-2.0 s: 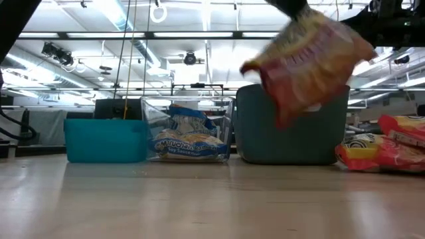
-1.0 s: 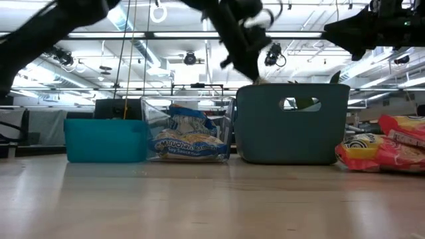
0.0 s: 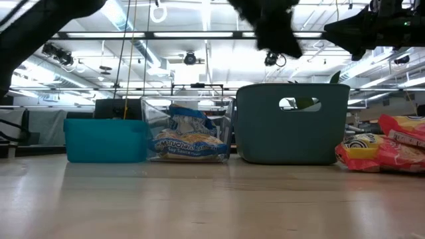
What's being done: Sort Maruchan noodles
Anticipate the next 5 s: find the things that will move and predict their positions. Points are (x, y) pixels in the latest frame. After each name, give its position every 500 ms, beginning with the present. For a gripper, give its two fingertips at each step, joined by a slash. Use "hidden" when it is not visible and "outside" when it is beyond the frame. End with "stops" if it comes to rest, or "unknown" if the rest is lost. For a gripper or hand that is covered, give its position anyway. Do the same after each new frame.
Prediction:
red ramen packet: hidden hidden hidden hidden hidden hidden hidden hidden (421, 68) (363, 65) (307, 77)
orange ramen packet: (412, 131) (412, 131) (412, 131) (412, 131) (412, 131) (412, 131) (413, 132) (414, 133) (416, 134) (419, 137) (421, 139)
robot's left gripper: (299, 58)/(303, 55) (411, 54)/outside outside outside outside outside outside outside outside outside (293, 44)/(293, 44)
robot's right gripper: (324, 28)/(322, 35) (324, 27)/(322, 35) (324, 27)/(322, 34) (324, 28)/(322, 35) (324, 27)/(322, 34) (324, 27)/(322, 34) (324, 27)/(322, 34) (329, 18)/(323, 29) (335, 10)/(327, 22) outside/(333, 2) outside

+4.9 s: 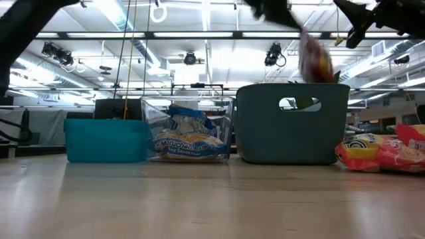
red ramen packet: (316, 62) (297, 96) (308, 99) (315, 101) stops
orange ramen packet: (421, 139) (421, 139) (421, 139) (421, 139) (421, 139) (421, 139) (421, 139) (421, 139) (420, 122) (383, 92) (310, 44)
robot's left gripper: (301, 24)/(301, 24) (278, 70)/(278, 70) (274, 70)/(273, 68) (256, 45)/(254, 42) (220, 39)/(219, 38) (183, 40)/(181, 38) (174, 41)/(173, 39) (177, 38)/(176, 36) (186, 25)/(184, 22) (223, 31)/(222, 22) (244, 29)/(251, 9)
robot's right gripper: outside outside outside (334, 14)/(326, 28) (323, 16)/(316, 31) (353, 36)/(343, 49) (419, 89)/(405, 94) (419, 132)/(402, 129) (403, 131)/(402, 130) (367, 71)/(367, 71) outside

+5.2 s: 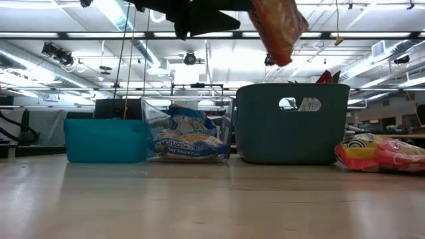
orange ramen packet: (278, 23) (259, 14) (246, 9) (235, 5) (222, 3) (144, 45) (121, 85) (116, 112) (112, 133) hidden hidden
robot's left gripper: (241, 25)/(252, 6) (236, 29)/(252, 15) (239, 12)/(253, 2) outside (215, 5)/outside (129, 63)/(132, 59) (111, 103)/(114, 96) (106, 115)/(110, 105) (119, 60)/(123, 50) (155, 30)/(152, 8) (153, 29)/(150, 7)
robot's right gripper: outside outside outside outside outside outside outside outside outside outside/(424, 82) outside

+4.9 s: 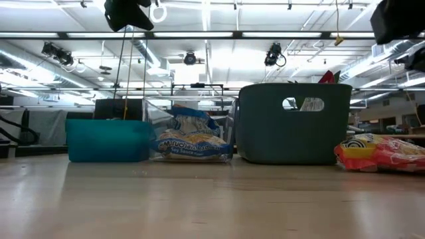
orange ramen packet: (384, 153) (384, 153) (384, 153) (382, 143) (368, 91) (341, 43) (306, 14) (291, 10) (270, 4) (255, 5) (196, 14)
robot's left gripper: (153, 29)/(150, 7) (154, 29)/(151, 8) (154, 30)/(151, 8) (153, 30)/(151, 9) (193, 22)/(188, 2) (235, 44)/(230, 26) (264, 32)/(260, 1) (260, 36)/(254, 5) (264, 28)/(268, 3) (264, 24)/(265, 12) (194, 40)/(190, 32)
robot's right gripper: outside outside outside/(424, 156) outside (397, 71)/(396, 71) outside outside outside outside outside outside

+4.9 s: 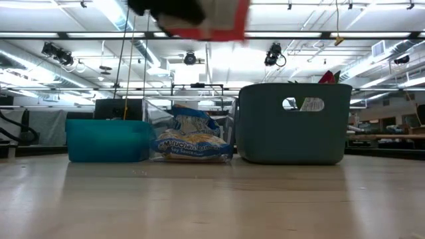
orange ramen packet: (206, 9) (155, 32) (140, 77) (128, 108) (123, 119) (121, 128) stops
robot's left gripper: (215, 29)/(211, 19) (148, 51)/(147, 51) (113, 96)/(113, 102) (120, 112)/(117, 121) (112, 103)/(100, 107) (128, 113)/(129, 119) (141, 70)/(141, 69) (143, 59)/(142, 56) stops

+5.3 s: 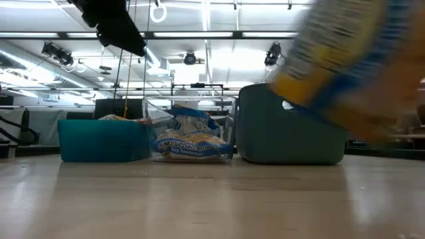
blue ramen packet: (362, 56) (191, 24) (190, 70) (189, 108) stops
robot's left gripper: (145, 56)/(145, 48) (137, 12)/outside (134, 6)/outside (120, 18)/(113, 5) (115, 19)/(112, 8) (115, 20)/(115, 19) (109, 18)/(109, 18) outside stops
robot's right gripper: outside outside (189, 46)/(189, 46) (227, 31)/(227, 34) (271, 15)/(270, 18) (302, 45)/(301, 48) (316, 65)/(315, 67) (318, 61)/(318, 65) stops

